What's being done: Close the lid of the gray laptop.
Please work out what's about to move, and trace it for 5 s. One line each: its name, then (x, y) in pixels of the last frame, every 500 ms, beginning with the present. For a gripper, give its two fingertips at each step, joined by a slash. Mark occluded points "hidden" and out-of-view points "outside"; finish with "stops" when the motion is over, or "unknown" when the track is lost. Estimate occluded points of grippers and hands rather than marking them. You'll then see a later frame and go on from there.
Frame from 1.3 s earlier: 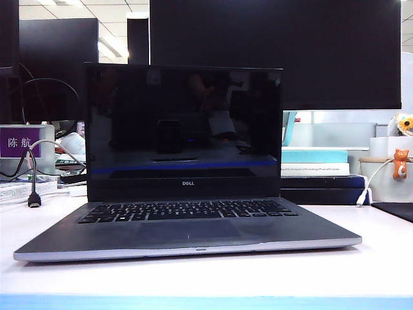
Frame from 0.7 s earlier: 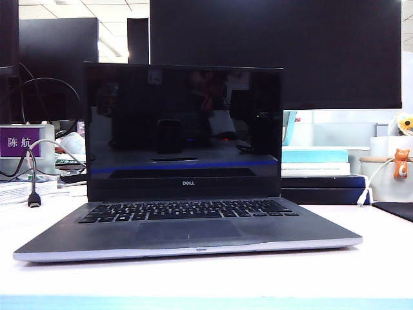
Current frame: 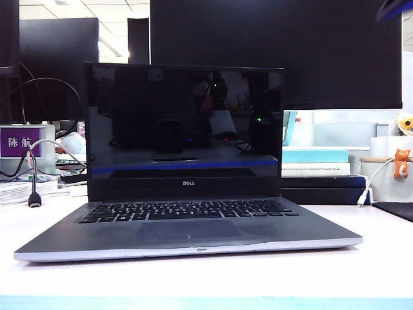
gray laptop: (185, 166) (185, 166) (185, 166) (185, 166) (185, 166) (186, 168) (186, 173) (186, 176) (186, 181) (186, 186) (186, 197)
robot's left gripper: outside (75, 3)/(80, 1) (102, 51)/(106, 47) (127, 78)/(131, 76) (142, 83)/(145, 80) (148, 110)/(149, 104) (161, 99)/(161, 89) (175, 101)/(175, 97) (176, 112)/(176, 107) (179, 130)/(178, 124) (179, 154)/(178, 147)
robot's right gripper: (382, 13)/(382, 13) outside outside outside outside outside (344, 0)/(344, 0) (348, 7)/(348, 7) (351, 10)/(351, 10) stops

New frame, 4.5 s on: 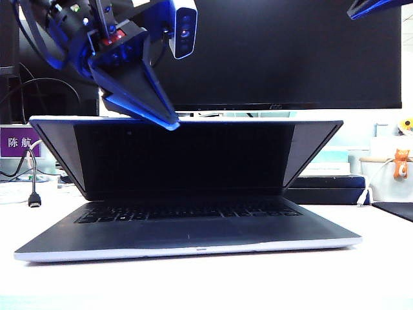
gray laptop: (186, 186) (186, 196) (186, 198) (186, 198) (186, 199) (186, 223) (186, 228) stops
robot's left gripper: (178, 130)/(177, 124) (179, 152)/(179, 146) (198, 92)/(197, 83) (205, 103)/(208, 101) (209, 147)/(212, 144) (193, 191)/(196, 190) (199, 121)/(202, 119) outside outside outside outside
robot's right gripper: (351, 10)/(351, 10) (353, 12)/(353, 12) (353, 12)/(353, 12) (351, 10)/(351, 10) (361, 23)/(361, 23) (362, 23)/(362, 23) (362, 24)/(362, 24) outside outside outside outside

